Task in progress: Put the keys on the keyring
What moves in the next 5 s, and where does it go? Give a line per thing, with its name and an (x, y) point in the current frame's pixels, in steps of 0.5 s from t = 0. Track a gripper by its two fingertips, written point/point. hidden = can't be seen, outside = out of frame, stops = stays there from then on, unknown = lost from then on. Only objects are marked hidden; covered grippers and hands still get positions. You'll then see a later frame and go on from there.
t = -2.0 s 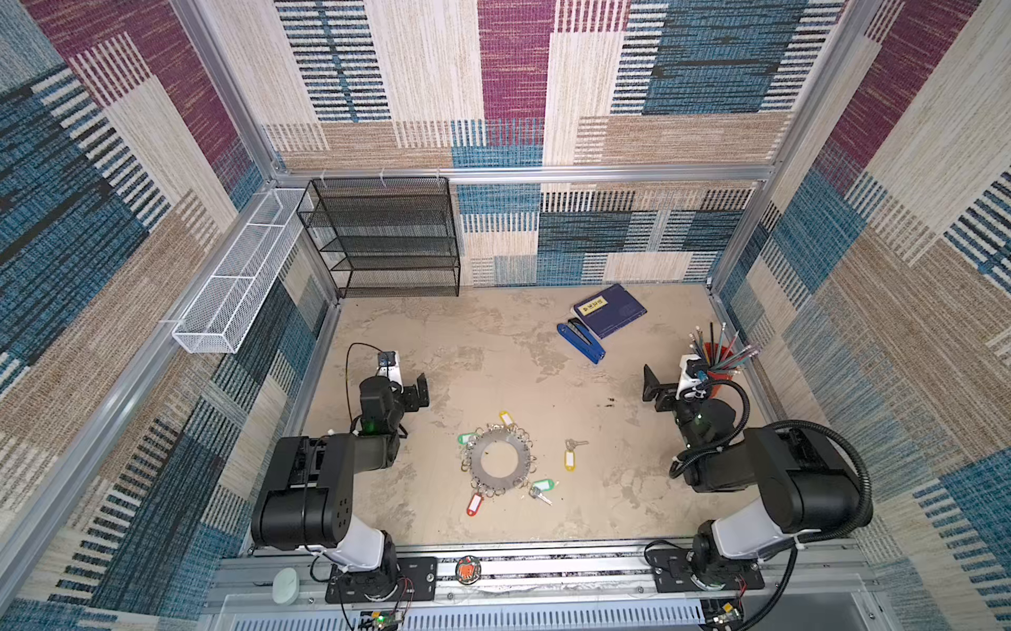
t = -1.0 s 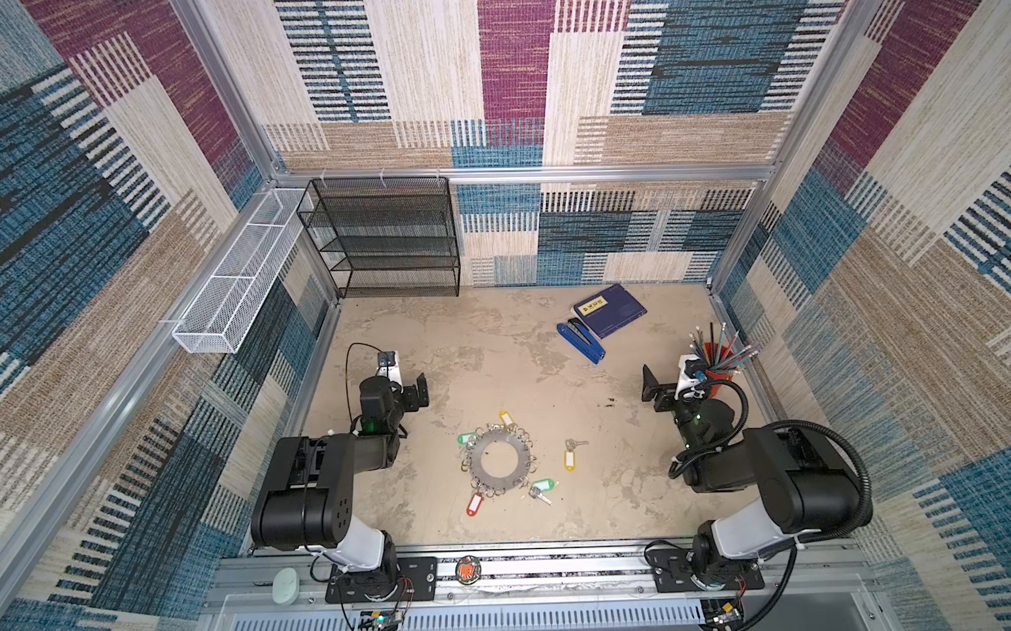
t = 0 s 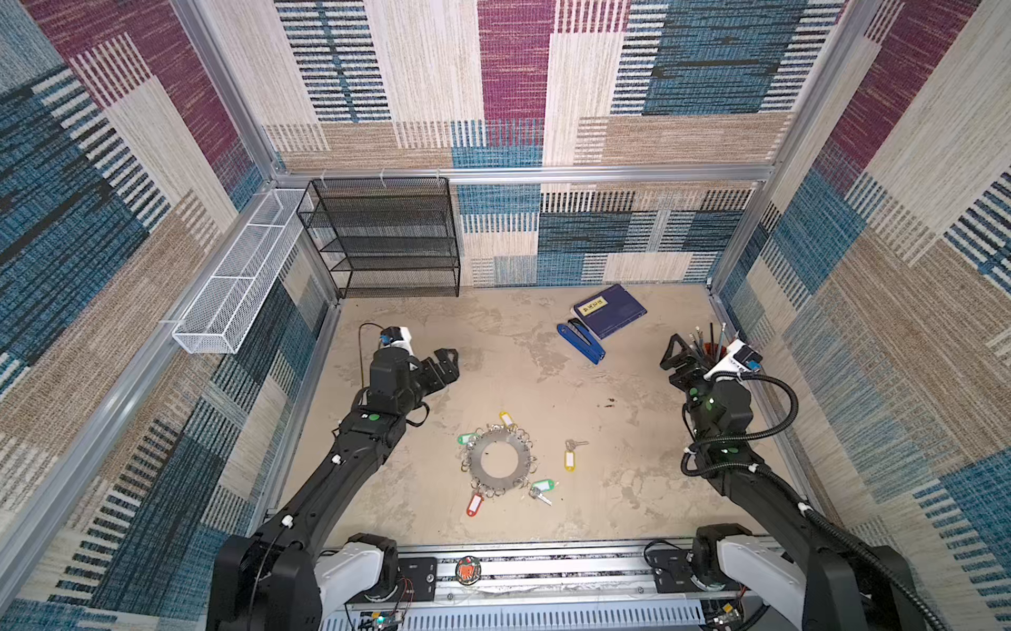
large metal keyring with tagged keys: (499, 459) (499, 459) (499, 459) (499, 459) (496, 459) (496, 460) (496, 461) (496, 461) (496, 461) (496, 457) (512, 439)
left gripper: (457, 352)/(436, 350) (525, 417)/(518, 403) (531, 453)/(525, 440) (528, 462)/(523, 451) (526, 461)/(521, 451) (508, 463)/(491, 458) (520, 470)/(507, 467) (526, 475)/(521, 472) (529, 476)/(526, 475) (523, 472)/(520, 470) (517, 442)/(515, 439)
right gripper: (662, 363)/(676, 334) (616, 400)/(604, 373) (605, 422)/(586, 396) (607, 429)/(586, 404) (608, 430)/(588, 404) (603, 425)/(584, 400) (605, 421)/(586, 394) (607, 424)/(589, 396) (607, 426)/(589, 398) (607, 426)/(589, 398) (585, 390)/(594, 374)

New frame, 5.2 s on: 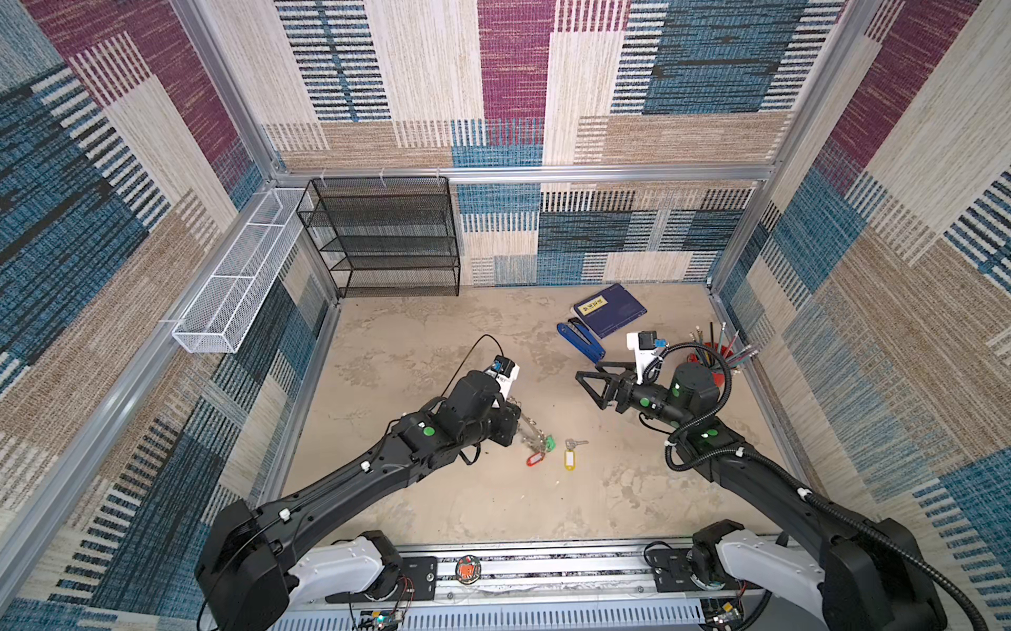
large metal keyring with tagged keys: (518, 432) (535, 406) (538, 401) (533, 405) (538, 400) (531, 406) (522, 405) (527, 401) (534, 406) (530, 418) (528, 415)
left gripper: (515, 431)/(513, 426) (523, 388)/(523, 383) (528, 380)/(527, 377) (531, 379)/(529, 376) (531, 377)/(530, 374) (527, 381)/(524, 376) (518, 377)/(508, 364) (518, 378)/(507, 360) (523, 382)/(517, 364) (530, 382)/(526, 371) (534, 383)/(532, 377)
right gripper: (577, 375)/(596, 364) (558, 367)/(570, 350) (543, 371)/(548, 353) (536, 372)/(537, 361) (531, 372)/(531, 367) (528, 372)/(528, 368) (530, 368)/(530, 364) (533, 370)/(533, 367) (536, 377)/(536, 373) stops

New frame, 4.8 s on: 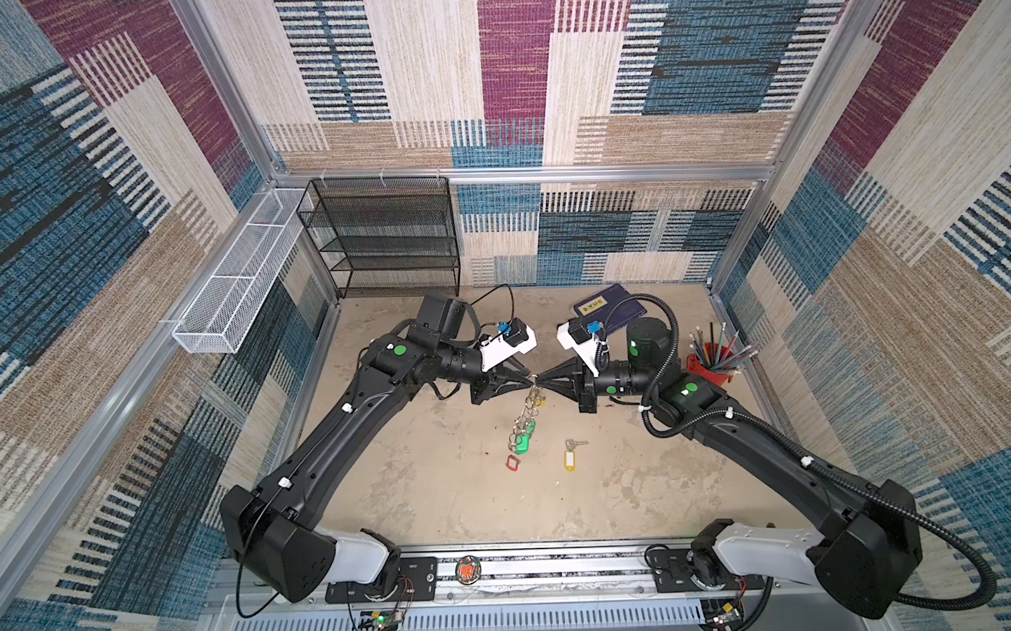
large metal keyring with tagged keys: (526, 421) (531, 409) (534, 424) (532, 414) (531, 406) (529, 402) (531, 395) (537, 400) (540, 404) (541, 409) (538, 401)
right gripper: (536, 382)/(536, 379) (536, 383)/(536, 379) (537, 383)/(540, 366) stops

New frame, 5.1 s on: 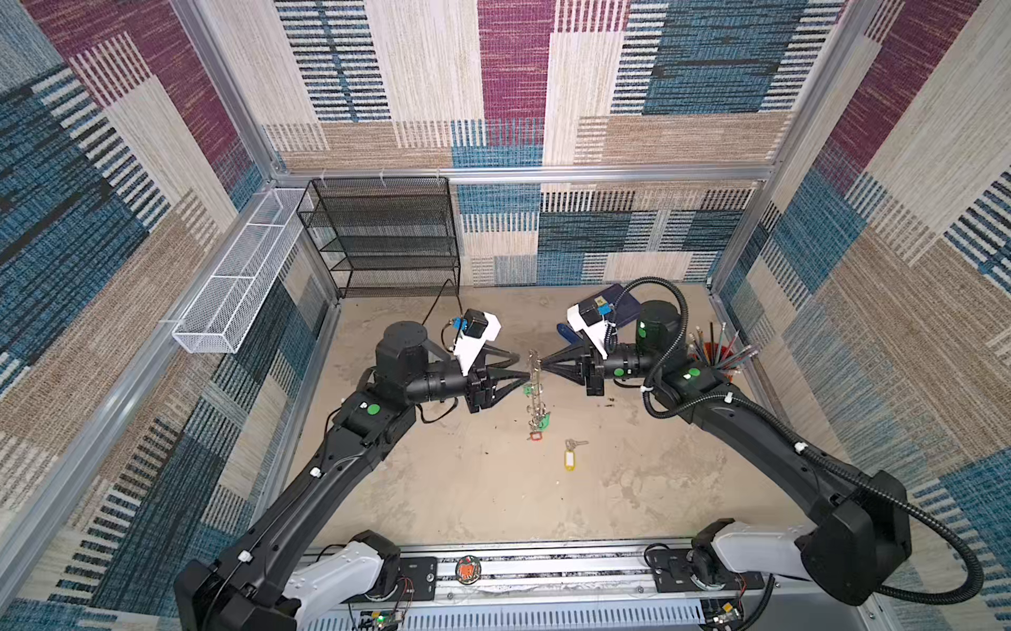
left gripper: (531, 375)/(520, 357) (536, 379)/(528, 364) (538, 379)/(533, 371) (540, 380)/(539, 377) (538, 379)/(537, 376) (538, 374)/(536, 371) (542, 371)/(541, 368) (545, 371)/(544, 368) (547, 373)/(546, 369) (551, 381)/(550, 378) (551, 382)/(549, 379)

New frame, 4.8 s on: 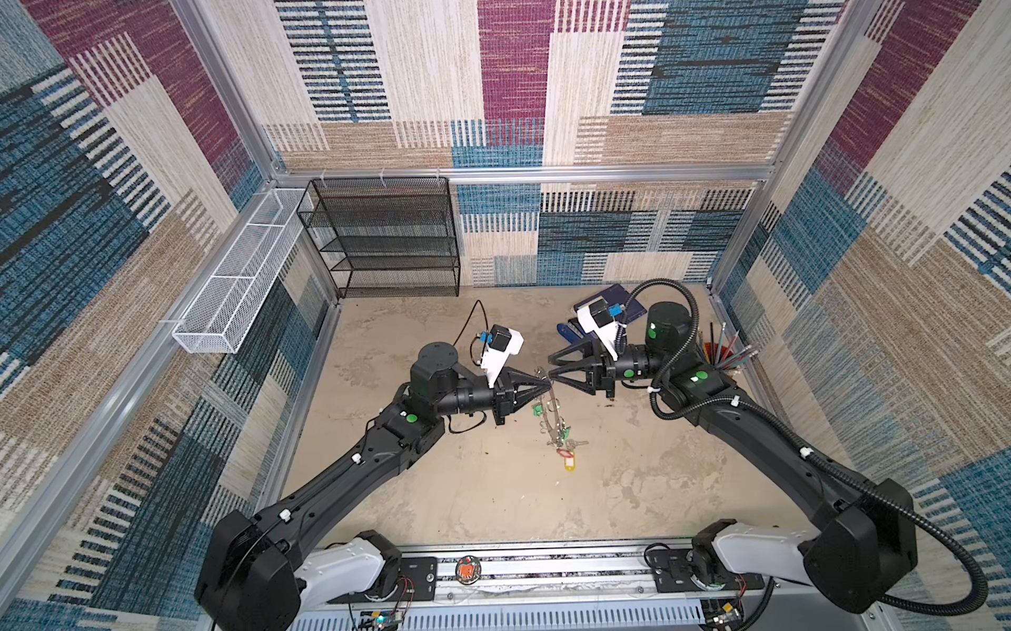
large metal keyring with tagged keys: (553, 413) (552, 405) (551, 403) (550, 404) (546, 405) (537, 413) (537, 417) (541, 419) (537, 422) (530, 422) (520, 412)
left gripper: (551, 385)/(550, 382) (550, 378)/(549, 375) (550, 375)/(548, 372) (550, 375)/(548, 372) (551, 382)/(546, 372) (543, 388)/(534, 372) (539, 390)/(533, 377) (537, 390)/(535, 384) (534, 391)/(532, 387) (530, 392)/(528, 388) (517, 380)/(516, 377)
right gripper: (548, 375)/(548, 358) (554, 377)/(552, 359) (554, 375)/(552, 359) (548, 370)/(546, 363) (544, 368)/(544, 363) (541, 373)/(541, 369) (539, 378)/(539, 373) (537, 381)/(537, 376) (541, 379)/(540, 366) (547, 375)/(547, 353) (552, 366)/(566, 349)

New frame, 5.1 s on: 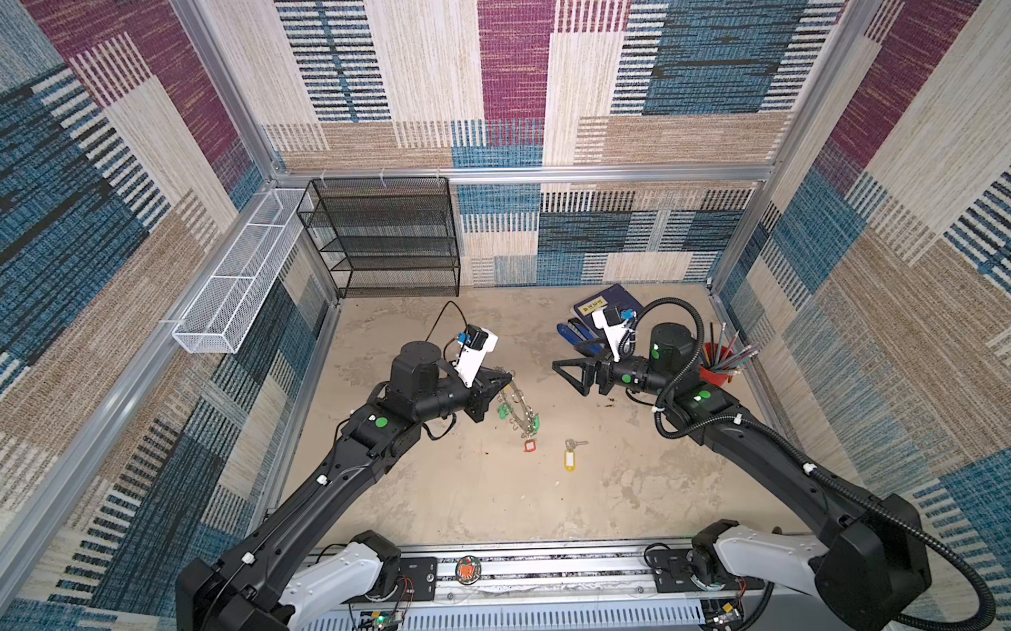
large metal keyring with tagged keys: (518, 410) (500, 418) (504, 421) (505, 421) (502, 421) (504, 421) (505, 421) (506, 423) (514, 429) (528, 432) (542, 431)
key with yellow tag: (570, 454) (570, 454) (570, 454) (570, 454) (570, 454) (570, 454) (568, 451) (560, 422) (560, 405) (557, 396) (554, 396)
left gripper: (513, 377)/(512, 374) (496, 392)/(495, 388) (498, 393)/(496, 390) (498, 393)/(496, 390) (498, 394)/(496, 391) (498, 394)/(496, 391) (498, 394)/(496, 391) (500, 396)/(499, 392) (511, 401)/(509, 398) (526, 405)/(524, 402) (539, 402)/(537, 399)
right gripper: (553, 364)/(570, 350) (566, 405)/(584, 421) (566, 439)/(584, 448) (565, 439)/(581, 450) (564, 440)/(578, 449) (566, 440)/(573, 448) (565, 437)/(568, 442) (561, 413)/(562, 417) (562, 394)/(562, 398) (559, 386)/(560, 391) (556, 386)/(556, 391)

